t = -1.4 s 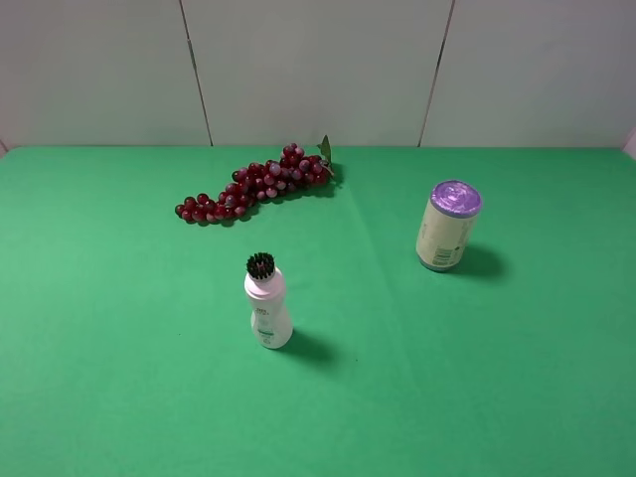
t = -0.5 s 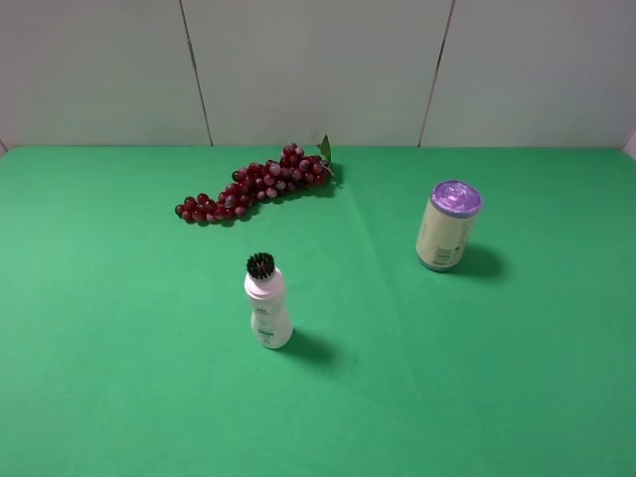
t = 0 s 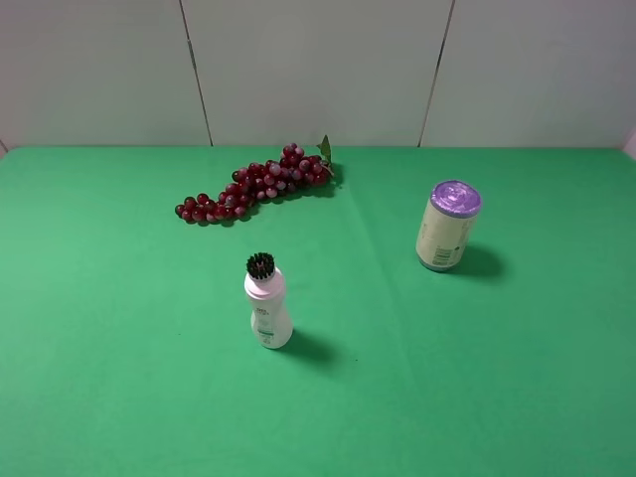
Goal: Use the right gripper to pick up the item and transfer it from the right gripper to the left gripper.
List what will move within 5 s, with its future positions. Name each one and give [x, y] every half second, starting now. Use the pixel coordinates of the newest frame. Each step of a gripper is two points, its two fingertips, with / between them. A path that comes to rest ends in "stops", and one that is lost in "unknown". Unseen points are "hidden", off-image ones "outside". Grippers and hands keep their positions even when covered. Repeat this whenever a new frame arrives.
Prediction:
right gripper: outside outside outside [497, 163]/[577, 134] [455, 170]/[528, 149] [437, 194]/[504, 175] [424, 208]/[487, 188] [419, 225]/[480, 205] [420, 236]/[473, 217] [429, 235]/[468, 218] [430, 233]/[470, 216]

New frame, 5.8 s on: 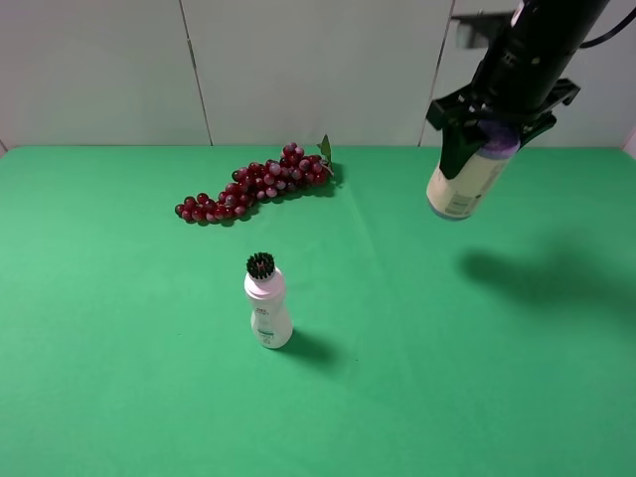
purple bag roll with cream label: [473, 170] [469, 134] [447, 124] [435, 121] [427, 112] [419, 106] [395, 114] [379, 113] [365, 110] [356, 102] [349, 94]
right gripper: [447, 177]/[494, 161] [441, 142]/[491, 128] [423, 129]/[470, 115] [415, 127]/[459, 112] [408, 120]/[451, 104] [401, 115]/[442, 98] [378, 127]/[417, 105] [365, 125]/[398, 101] [355, 121]/[381, 94] [346, 110]/[372, 85] [337, 98]/[364, 75]
left gripper: outside outside outside outside [48, 280]/[0, 189] [152, 271]/[91, 175] [268, 227]/[216, 134] [311, 205]/[264, 113] [343, 189]/[298, 96] [350, 179]/[305, 86] [353, 171]/[306, 76]

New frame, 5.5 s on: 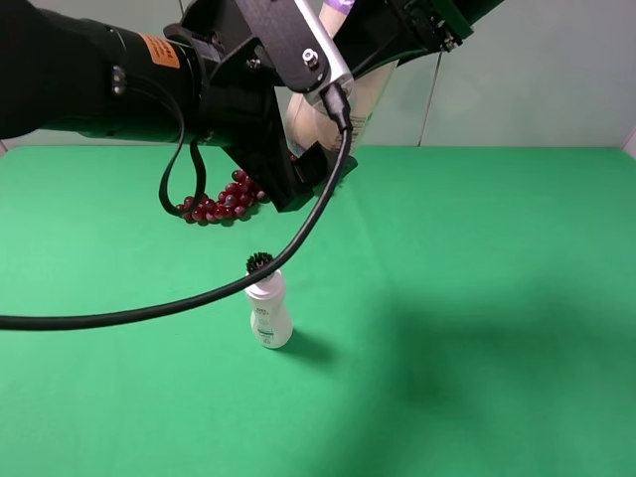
purple bag roll with cream label: [342, 85] [338, 68] [337, 61] [336, 59] [328, 56] [328, 57] [328, 58] [329, 59] [317, 107] [303, 166] [285, 217]
right gripper: [329, 86]/[357, 66] [322, 78]/[349, 55] [316, 74]/[346, 52] [315, 73]/[346, 51] [324, 102]/[372, 87] [354, 125]/[400, 101] [421, 141]/[471, 118] [487, 158]/[542, 135] outside outside outside
left gripper: [356, 162]/[308, 68] [364, 134]/[314, 42] [358, 121]/[312, 38] [350, 112]/[314, 45] [343, 108]/[308, 42] [343, 109]/[308, 43] [343, 110]/[309, 44] [344, 111]/[309, 45] [330, 159]/[294, 92] [312, 219]/[276, 151] [291, 272]/[253, 201]

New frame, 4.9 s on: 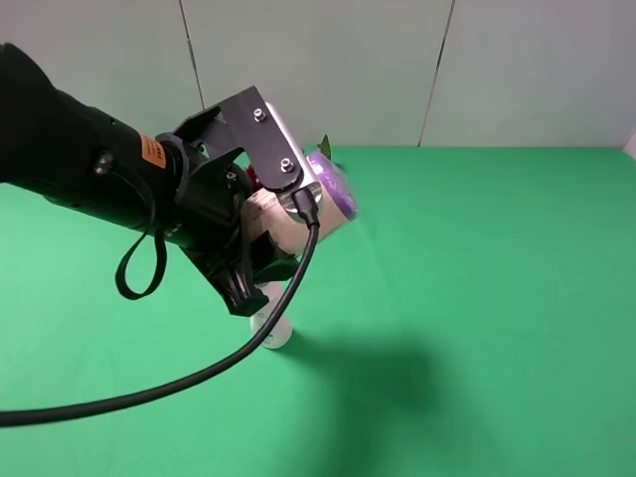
purple bag roll with cream label: [292, 211] [261, 236] [186, 236] [116, 221] [66, 202] [57, 208] [109, 240] [127, 257] [129, 260] stops
left gripper: [299, 264]/[262, 196] [264, 297]/[225, 219] [196, 297]/[147, 217] [134, 276]/[76, 207] [90, 249]/[27, 197] [85, 246]/[21, 209] [133, 271]/[82, 243] [152, 286]/[98, 258] [159, 291]/[91, 256] [161, 291]/[83, 253] [128, 270]/[43, 235]

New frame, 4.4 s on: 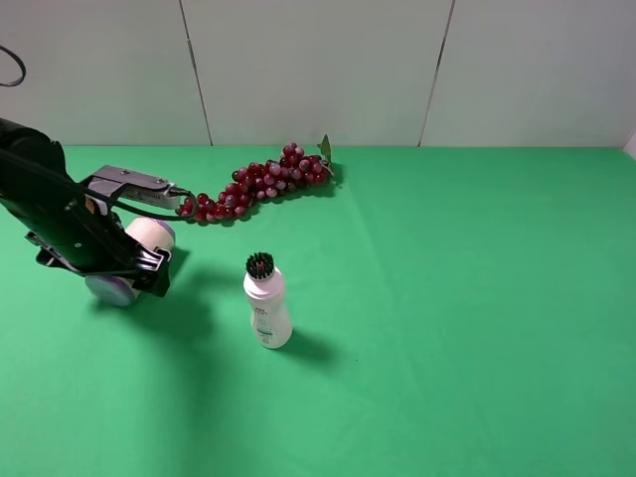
left gripper: [164, 293]/[86, 254] [141, 277]/[57, 242] [93, 252]/[4, 216] outside outside outside outside outside outside outside outside

